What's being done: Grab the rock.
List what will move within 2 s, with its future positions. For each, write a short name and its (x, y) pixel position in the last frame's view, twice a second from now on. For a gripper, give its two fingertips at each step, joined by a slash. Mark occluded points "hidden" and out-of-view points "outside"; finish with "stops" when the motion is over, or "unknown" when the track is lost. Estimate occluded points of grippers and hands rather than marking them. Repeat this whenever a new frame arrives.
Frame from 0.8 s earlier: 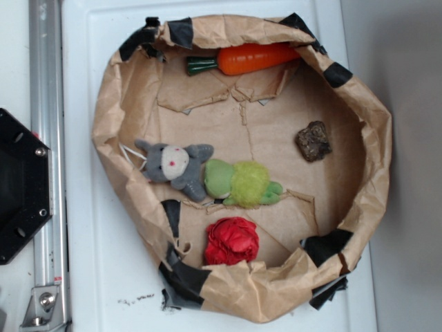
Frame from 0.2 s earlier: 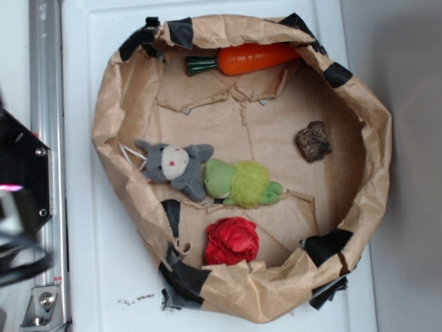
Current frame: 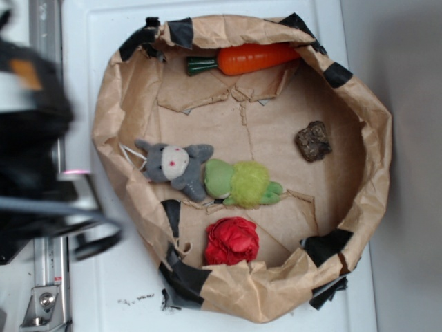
robot's right gripper: (50, 117)/(79, 212) (226, 130)/(237, 205) (273, 141)/(276, 204) (321, 132)/(324, 195) (310, 135)/(316, 182)

